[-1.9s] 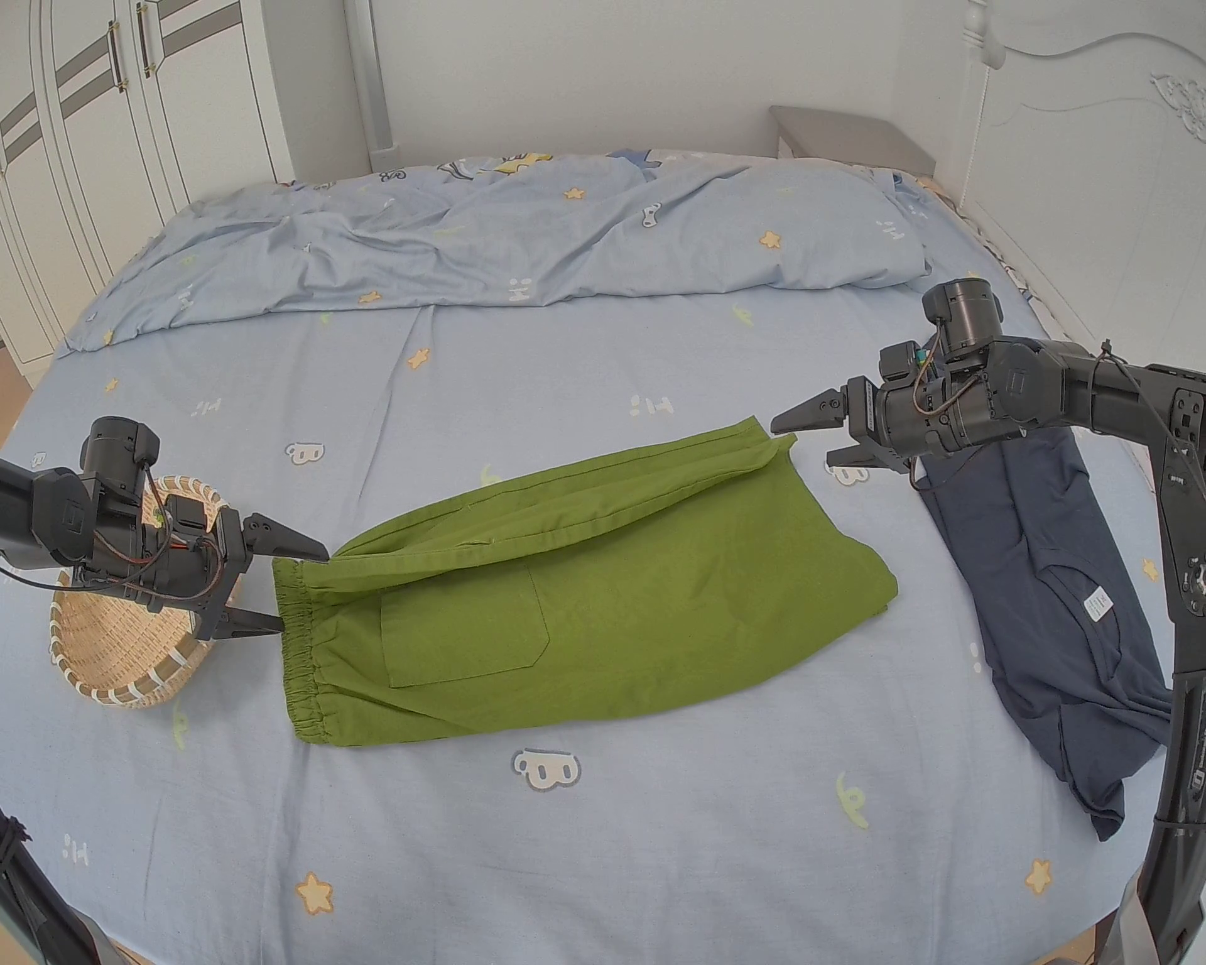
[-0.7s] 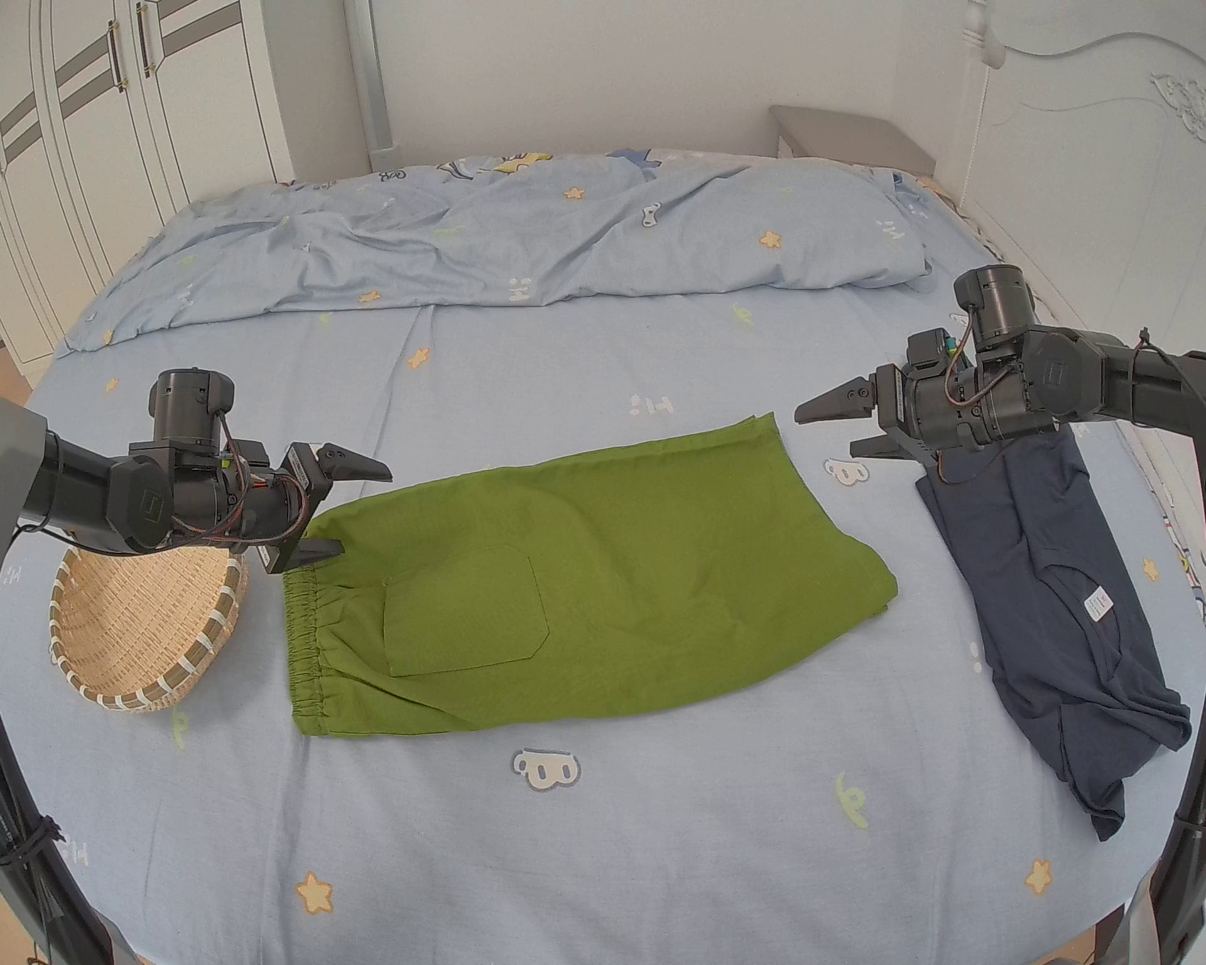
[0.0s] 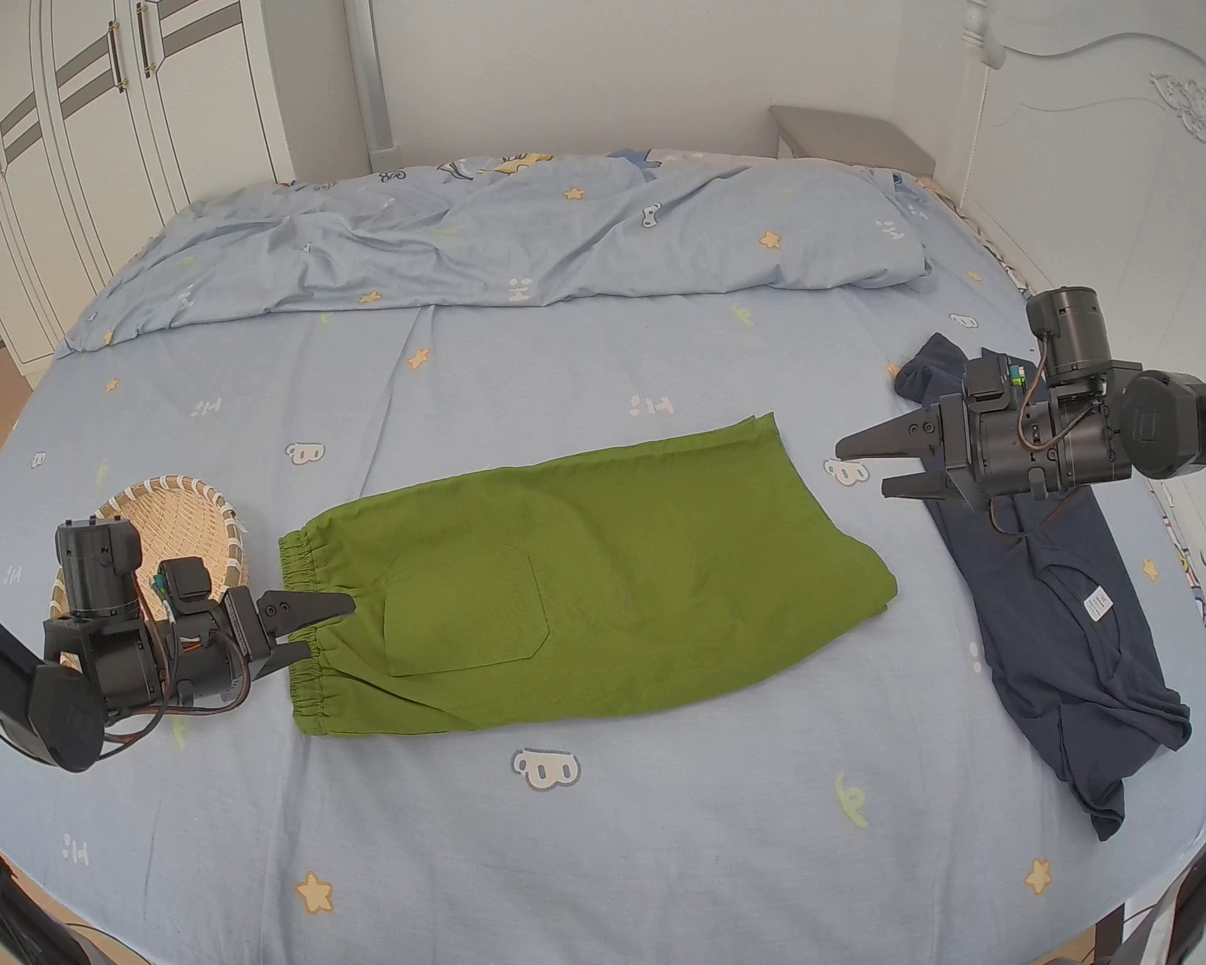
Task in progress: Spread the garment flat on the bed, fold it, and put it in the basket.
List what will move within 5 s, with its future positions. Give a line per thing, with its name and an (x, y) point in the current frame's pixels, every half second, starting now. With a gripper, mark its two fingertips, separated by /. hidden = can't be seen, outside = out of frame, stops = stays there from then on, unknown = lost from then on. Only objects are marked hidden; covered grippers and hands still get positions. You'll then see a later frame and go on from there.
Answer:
robot's left gripper: (302, 639)/(342, 596) (298, 673)/(342, 640) (300, 675)/(345, 642) (314, 665)/(356, 631) (333, 655)/(357, 629) (340, 632)/(346, 624) (338, 625)/(344, 617) (342, 626)/(348, 619) (342, 626)/(348, 619) (343, 628)/(349, 620) (346, 646)/(351, 637)
robot's right gripper: (835, 455)/(878, 490) (841, 466)/(883, 499) (836, 470)/(878, 502) (830, 478)/(873, 508) (831, 476)/(874, 507) (841, 491)/(884, 526) (836, 539)/(881, 571) (822, 570)/(866, 602) (826, 555)/(857, 601) (837, 575)/(850, 594) (853, 583)/(855, 587)

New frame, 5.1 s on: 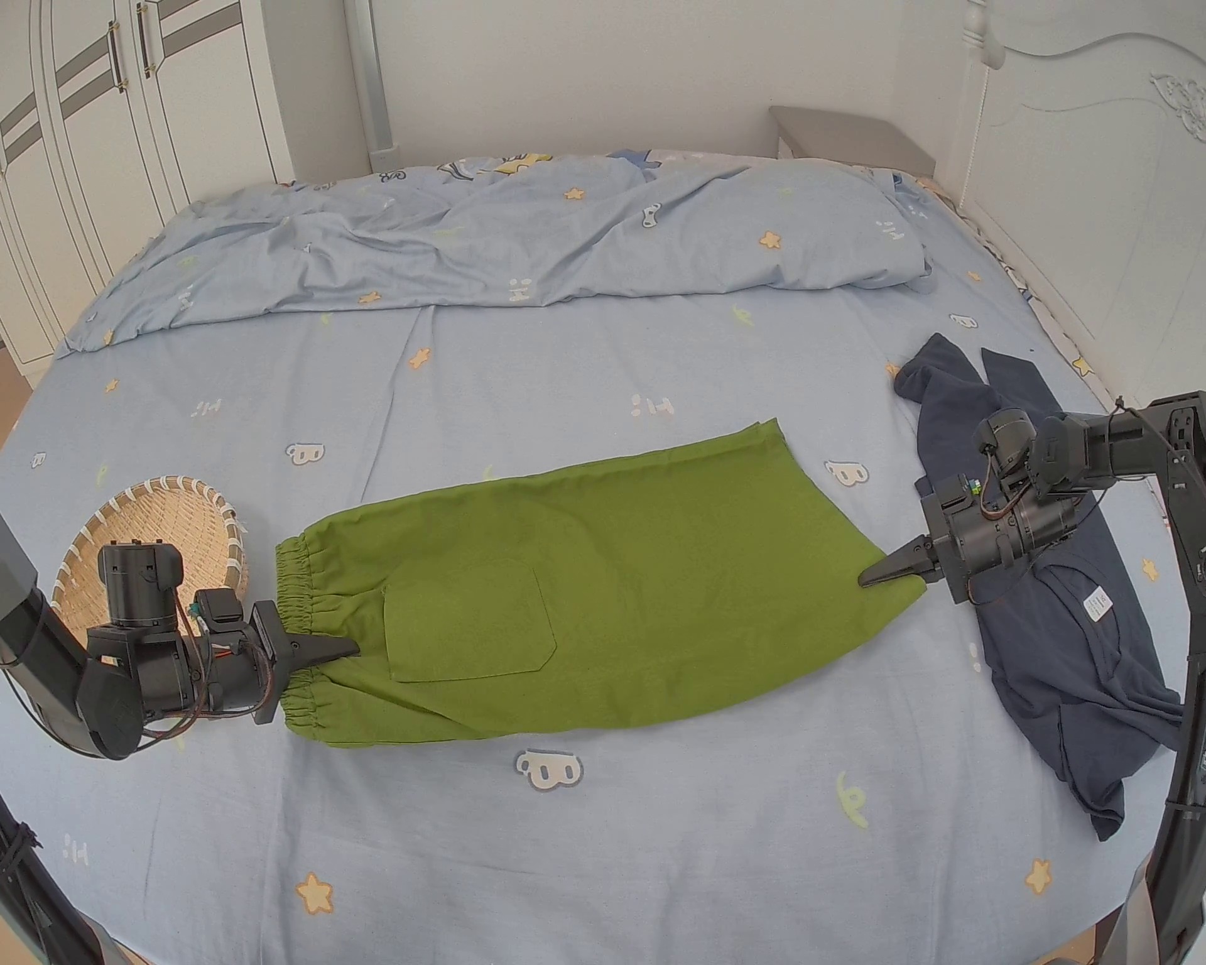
green shorts: (588, 594) (586, 657) (577, 766) (557, 815) (531, 815) (505, 816) (445, 803) (456, 786) (535, 788) (584, 810) (599, 839)
robot's left gripper: (343, 651)/(348, 642) (306, 672)/(311, 663) (270, 757)/(276, 751) (265, 822)/(272, 819) (259, 815)/(265, 812) (197, 750)/(203, 747) (164, 709)/(171, 706) (266, 700)/(276, 704) (437, 730)/(454, 738) (570, 801)/(591, 808) (594, 794)/(717, 817)
robot's right gripper: (859, 582)/(862, 586) (887, 661)/(890, 665) (910, 841)/(912, 842) (920, 916)/(922, 915) (919, 889)/(938, 882) (974, 661)/(984, 678) (983, 604)/(989, 628) (978, 611)/(986, 634) (975, 618)/(985, 639) (956, 640)/(974, 656) (949, 649)/(968, 663)

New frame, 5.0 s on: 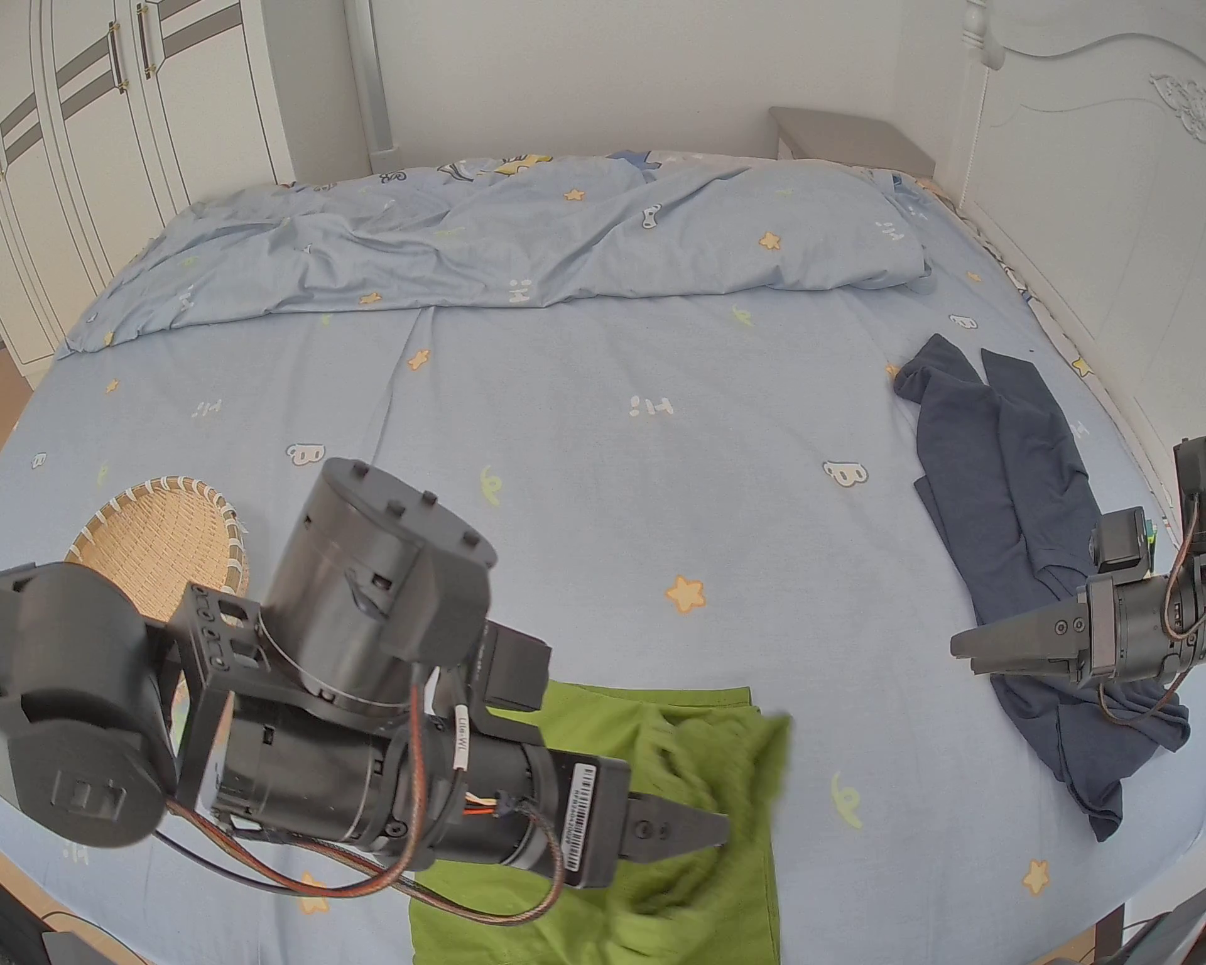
green shorts: (599, 839) (605, 837) (611, 835) (612, 835) (620, 835) (603, 812) (580, 783) (559, 752) (546, 712) (533, 672) (478, 570)
robot's left gripper: (594, 794)/(717, 817) (586, 774)/(707, 762) (398, 792)/(453, 790) (461, 848)/(517, 855) (528, 864)/(543, 863) (535, 785)/(541, 782) (521, 775)/(527, 773) (514, 754)/(521, 752) (516, 756)/(523, 754) (513, 693)/(520, 694) (430, 521)/(436, 521)
robot's right gripper: (949, 649)/(968, 663) (945, 653)/(965, 667) (940, 666)/(959, 675) (936, 676)/(955, 683) (933, 677)/(953, 684) (936, 630)/(955, 644) (930, 611)/(951, 628) stops

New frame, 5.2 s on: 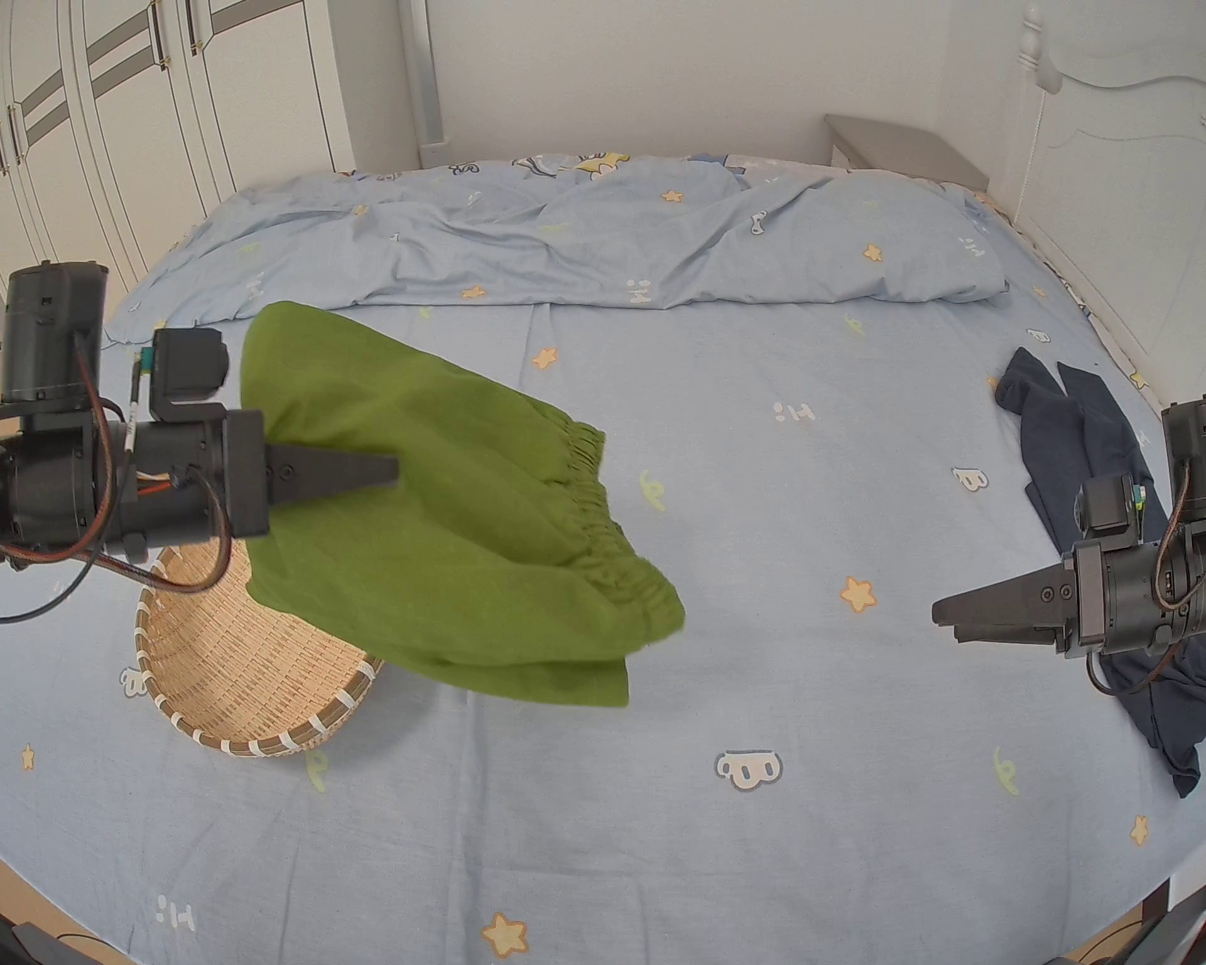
green shorts: (445, 513) (275, 437) (281, 529) (287, 602) (292, 599) stops
robot's left gripper: (372, 449)/(378, 448) (207, 368)/(211, 365) (196, 527)/(200, 523) (219, 642)/(223, 637) (263, 653)/(267, 648) (239, 678)/(290, 616) (148, 692)/(214, 650) (94, 711)/(149, 684) (57, 841)/(100, 884) (34, 797)/(110, 830) (54, 807)/(143, 859)
robot's right gripper: (931, 616)/(951, 631) (932, 616)/(952, 630) (934, 629)/(951, 638) (934, 647)/(947, 649) (933, 652)/(946, 653) (931, 655)/(944, 655) (932, 657)/(947, 655) (1014, 768)/(1023, 723) (1107, 866)/(1130, 787) (1144, 788)/(1193, 764) (1133, 811)/(1200, 756)

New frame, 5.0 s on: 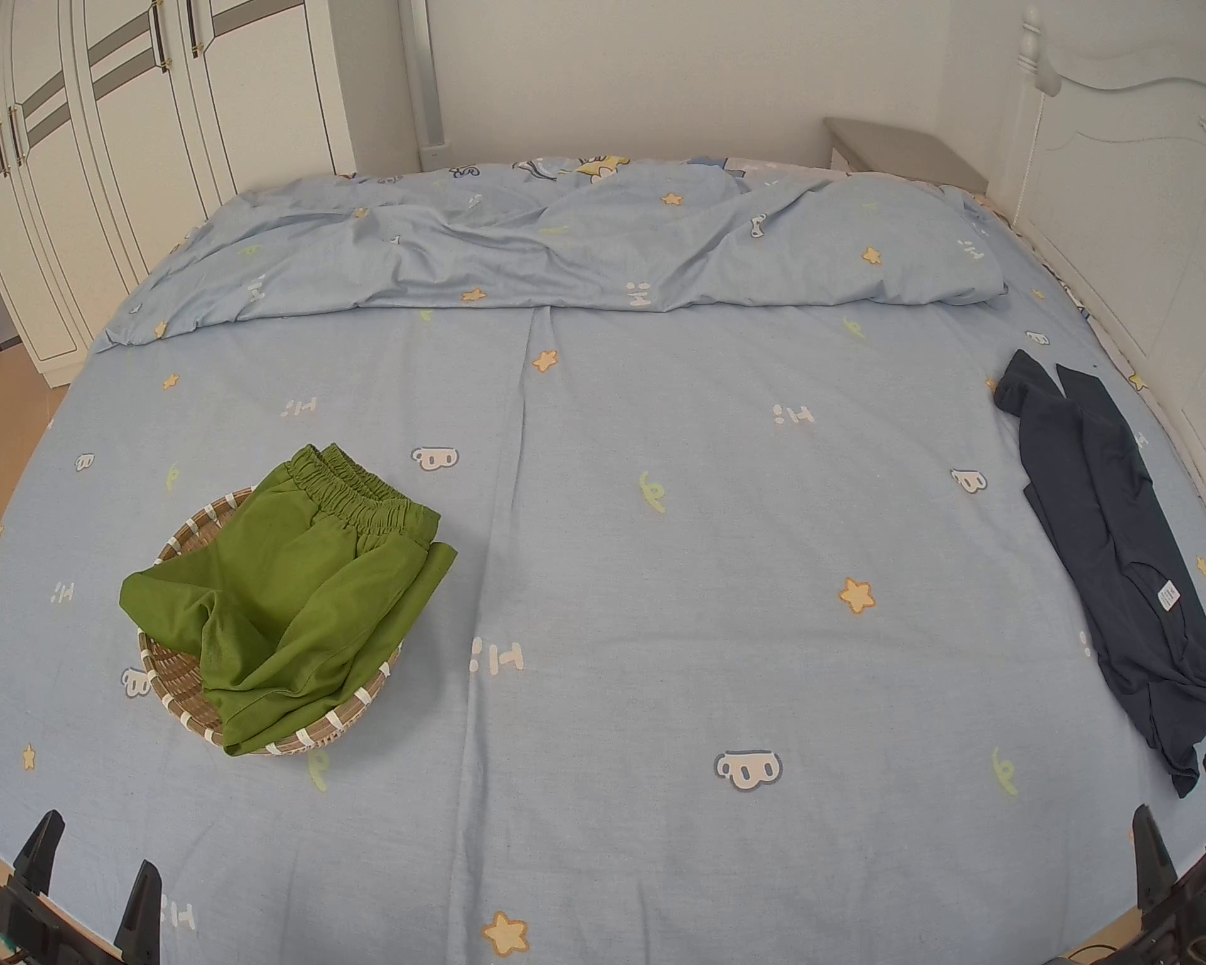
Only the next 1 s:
robot's right gripper: (1133, 811)/(1200, 756) (1140, 804)/(1201, 758) (1159, 786)/outside

